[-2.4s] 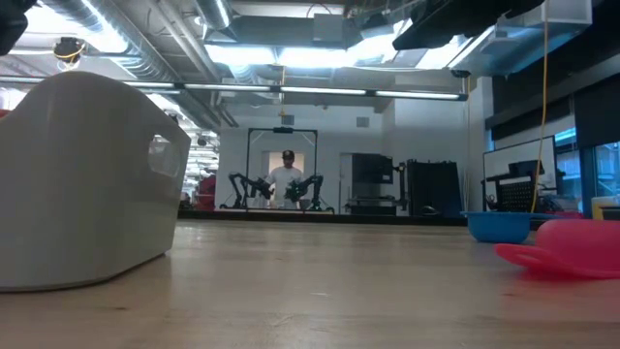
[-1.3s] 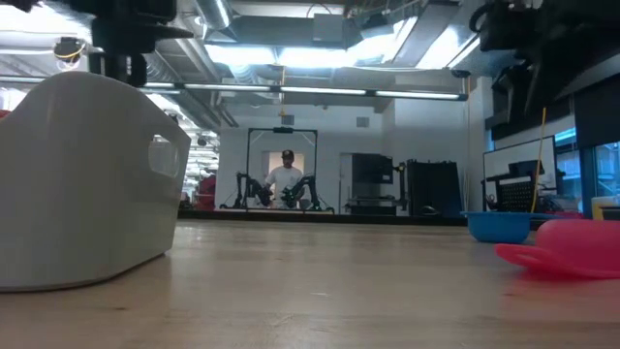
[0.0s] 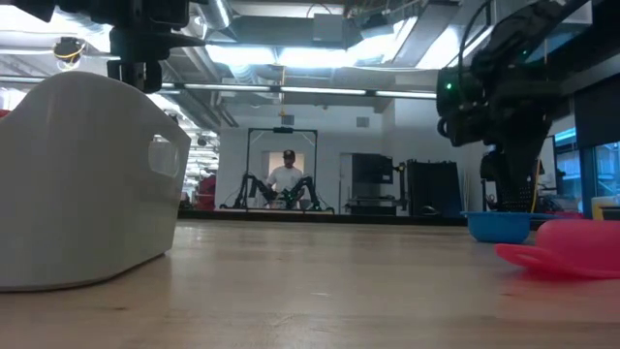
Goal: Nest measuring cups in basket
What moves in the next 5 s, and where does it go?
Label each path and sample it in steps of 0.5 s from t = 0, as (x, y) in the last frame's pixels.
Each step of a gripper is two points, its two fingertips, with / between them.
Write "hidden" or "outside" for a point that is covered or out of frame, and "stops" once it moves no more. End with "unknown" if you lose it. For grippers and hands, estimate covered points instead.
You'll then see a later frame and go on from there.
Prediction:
blue measuring cup: (501, 227) (501, 227) (501, 227) (501, 227) (499, 227) (489, 224) (446, 202) (399, 141) (353, 80) (325, 40) (325, 33)
robot's left gripper: (204, 42)/(206, 5) (204, 42)/(206, 5) (204, 42)/(206, 5) (204, 43)/(206, 6) (213, 50)/(215, 16) (216, 52)/(217, 19) (226, 61)/(229, 35) (231, 77)/(239, 62) (267, 89)/(277, 81) (299, 58)/(308, 51) (322, 36)/(334, 34)
robot's right gripper: (518, 185)/(511, 203) (496, 206)/(491, 222) (490, 214)/(485, 225) (490, 218)/(487, 223) (486, 218)/(485, 222) (485, 220)/(485, 221) (425, 204)/(425, 204) (340, 122)/(340, 123) (334, 72)/(334, 73) (336, 46)/(336, 46) (334, 41)/(334, 42)

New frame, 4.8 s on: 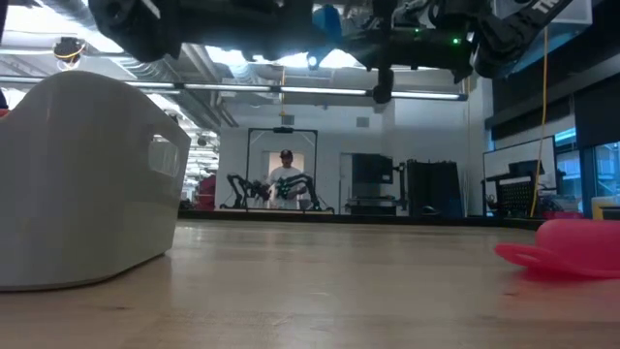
blue measuring cup: (325, 34) (325, 33) (326, 27) (328, 20) (329, 15) (330, 15) (331, 15) (332, 15) (332, 19) stops
robot's left gripper: (320, 43)/(331, 40) (313, 30)/(326, 30) (310, 35)/(323, 36) (313, 38)/(325, 39) (314, 41)/(321, 41) stops
robot's right gripper: (334, 42)/(334, 42) (333, 42)/(333, 43) (333, 41)/(333, 42) (334, 34)/(334, 34) (334, 33)/(334, 34) (334, 34)/(334, 35) (334, 33)/(334, 35) (333, 28)/(332, 35) (331, 29)/(330, 37) (332, 36)/(331, 44) (331, 37)/(330, 44)

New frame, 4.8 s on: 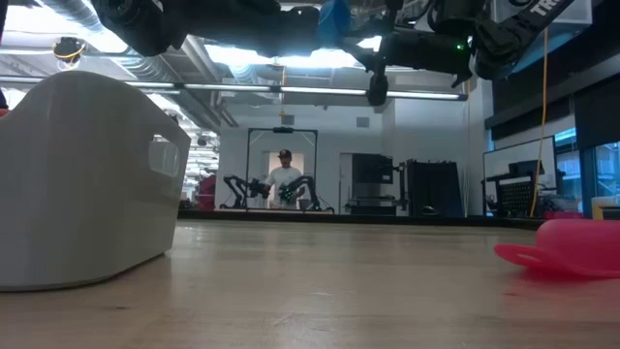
blue measuring cup: (332, 21) (332, 22) (332, 22) (318, 11) (310, 4) hidden hidden hidden (17, 3) (20, 31) (19, 58)
robot's left gripper: (318, 42)/(318, 42) (317, 42)/(317, 42) (317, 42)/(317, 42) (304, 50)/(304, 50) outside outside outside outside outside outside outside
robot's right gripper: (331, 35)/(330, 43) (332, 39)/(331, 46) (332, 40)/(332, 48) (339, 55)/(339, 62) (338, 56)/(337, 62) (341, 54)/(340, 55) (349, 66)/(349, 66) (377, 33)/(377, 34) (401, 48)/(400, 50) (436, 34)/(434, 35) (432, 36)/(432, 36)

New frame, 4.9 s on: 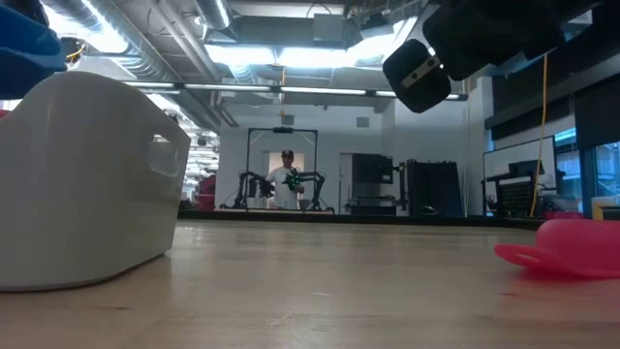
blue measuring cup: (21, 53) (12, 77) (6, 91) (6, 91) (6, 91) (5, 95) (3, 109) stops
robot's left gripper: outside outside outside outside outside outside outside (86, 48)/(79, 15) (112, 68)/(106, 39) stops
robot's right gripper: (433, 35)/(431, 37) (433, 35)/(431, 37) (434, 34)/(430, 38) (435, 33)/(430, 38) (435, 34)/(430, 38) (433, 35)/(431, 37) (432, 35)/(432, 36) (437, 30)/(429, 41) (441, 19)/(416, 58) outside outside

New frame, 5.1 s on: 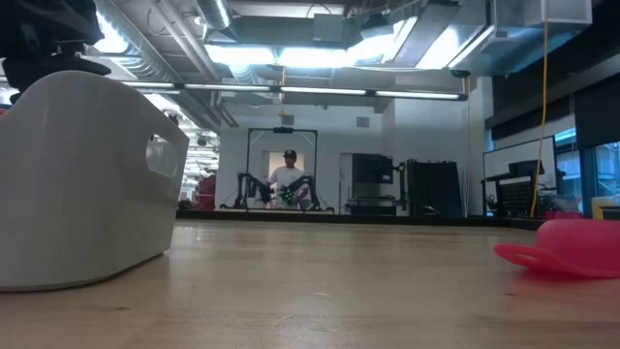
robot's right gripper: outside outside/(494, 46) (532, 20)/(474, 61) (529, 49)/(479, 87) (515, 55)/(469, 90) (538, 24)/(487, 75) (504, 41)/(462, 84) (517, 37)/(474, 84) (529, 30)/(479, 78) outside/(502, 72) (531, 32)/(432, 125)

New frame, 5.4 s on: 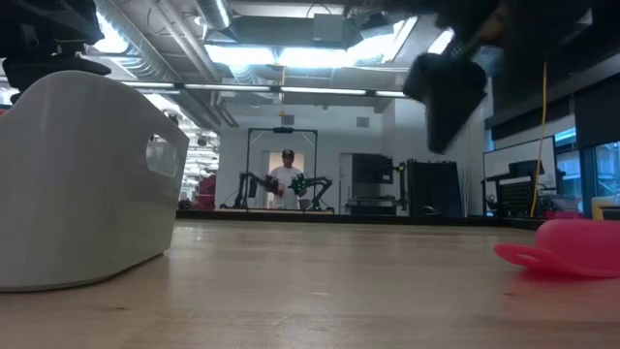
pink measuring cup: (572, 249) (570, 249) (569, 248) (560, 237) (547, 217) (476, 176) (334, 107) (248, 58) (206, 19) hidden hidden
robot's left gripper: (107, 68)/(100, 38) (107, 68)/(100, 38) (107, 68)/(100, 38) (107, 68)/(100, 38) (107, 68)/(100, 38) (107, 68)/(100, 38) (109, 68)/(102, 39) (120, 71)/(113, 44) (133, 67)/(124, 45) outside outside
robot's right gripper: (517, 88)/(440, 152) (580, 235)/(470, 236) (565, 283)/(482, 268) (545, 279)/(497, 271) (534, 270)/(485, 265) (400, 145)/(370, 159) (239, 39)/(234, 63) outside outside outside outside

